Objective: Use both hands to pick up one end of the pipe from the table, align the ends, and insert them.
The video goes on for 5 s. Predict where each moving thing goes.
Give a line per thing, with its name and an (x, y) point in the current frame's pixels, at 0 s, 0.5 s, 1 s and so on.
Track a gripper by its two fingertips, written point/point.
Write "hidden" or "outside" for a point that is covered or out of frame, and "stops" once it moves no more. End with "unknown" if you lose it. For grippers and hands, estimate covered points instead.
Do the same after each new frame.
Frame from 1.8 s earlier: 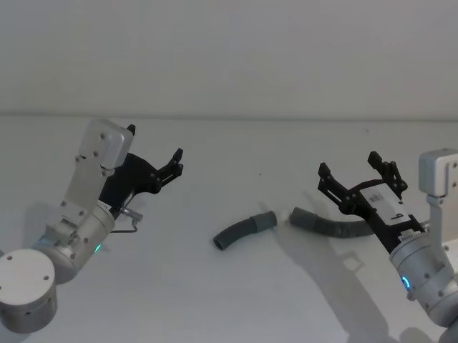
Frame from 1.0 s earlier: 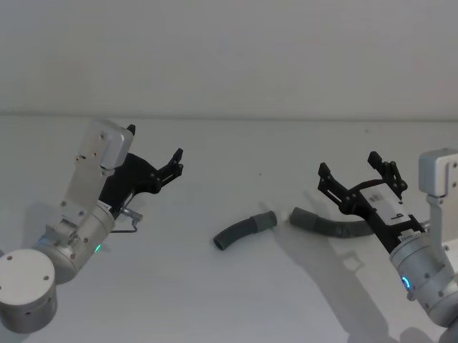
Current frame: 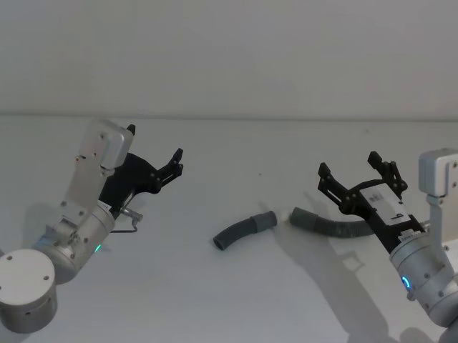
robot's left gripper: (134, 126)/(179, 150) (136, 125)/(181, 149) (160, 126)/(201, 152) (188, 138)/(224, 167) (210, 154)/(239, 190) (219, 166)/(243, 205) (223, 176)/(245, 216) (233, 191)/(252, 232) (233, 192)/(253, 233) (239, 196)/(258, 236) (243, 203)/(261, 244)
robot's right gripper: (323, 167)/(371, 155) (323, 167)/(371, 155) (316, 168)/(360, 151) (315, 178)/(350, 153) (317, 194)/(343, 164) (317, 199)/(339, 168) (315, 201)/(336, 172) (313, 206)/(334, 177) (311, 209)/(331, 182) (311, 214)/(329, 187) (309, 221)/(327, 192)

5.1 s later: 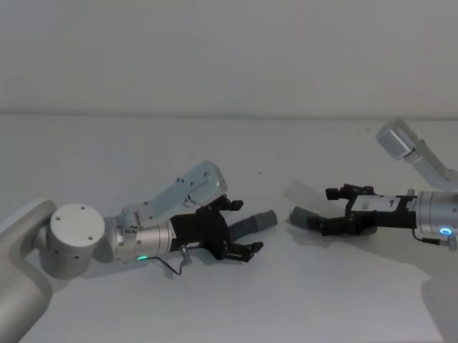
robot's left gripper: (243, 203)/(261, 244) (245, 206)/(263, 246) (246, 206)/(264, 246) (246, 206)/(264, 246) (244, 208)/(262, 248) (243, 211)/(260, 250) (241, 212)/(259, 251) (241, 213)/(258, 250) (242, 214)/(257, 248) stops
robot's right gripper: (309, 222)/(327, 193) (313, 226)/(330, 198) (316, 230)/(333, 203) (316, 235)/(332, 207) (315, 235)/(332, 206) (314, 236)/(331, 206) (314, 236)/(331, 207) (315, 233)/(328, 210) (320, 226)/(325, 216) stops

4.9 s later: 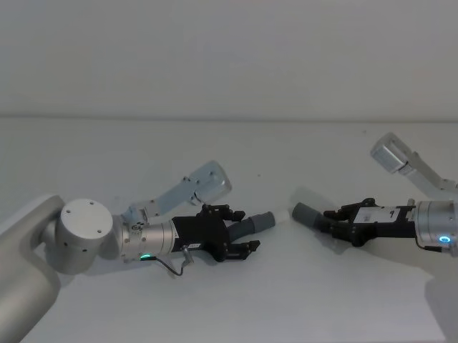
gray hose with white connector: (248, 227) (248, 227) (249, 228) (250, 229) (250, 229) (250, 229) (247, 222) (242, 196) (242, 172) (239, 169) (237, 171)
gray corrugated hose: (333, 226) (333, 226) (333, 226) (333, 226) (333, 226) (333, 226) (339, 221) (362, 207) (383, 185) (384, 174) (379, 170)
robot's left gripper: (243, 217)/(255, 245) (243, 219)/(255, 243) (244, 221)/(253, 241) (245, 223)/(252, 239) (245, 224)/(251, 237) (245, 224)/(251, 237) (244, 218)/(250, 231) (240, 189)/(245, 202) (241, 161)/(246, 176) (242, 158)/(243, 175) (237, 161)/(237, 177)
robot's right gripper: (320, 225)/(325, 217) (320, 225)/(325, 217) (320, 225)/(325, 217) (320, 225)/(325, 217) (320, 225)/(325, 217) (320, 225)/(325, 217) (324, 221)/(329, 213) (348, 206)/(354, 197) (371, 186)/(376, 175) (376, 163)/(381, 150) (366, 177)/(368, 164)

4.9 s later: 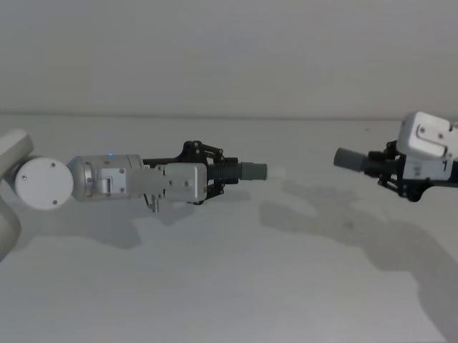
gray corrugated hose: (381, 166) (372, 183) (366, 185) (364, 176) (351, 174) (343, 176) (337, 179) stops
robot's right gripper: (368, 172)/(370, 158) (358, 198)/(358, 185) (359, 184)/(360, 170) (352, 182)/(353, 168) (339, 181)/(340, 167) (331, 183)/(332, 169) (325, 186)/(326, 172) stops

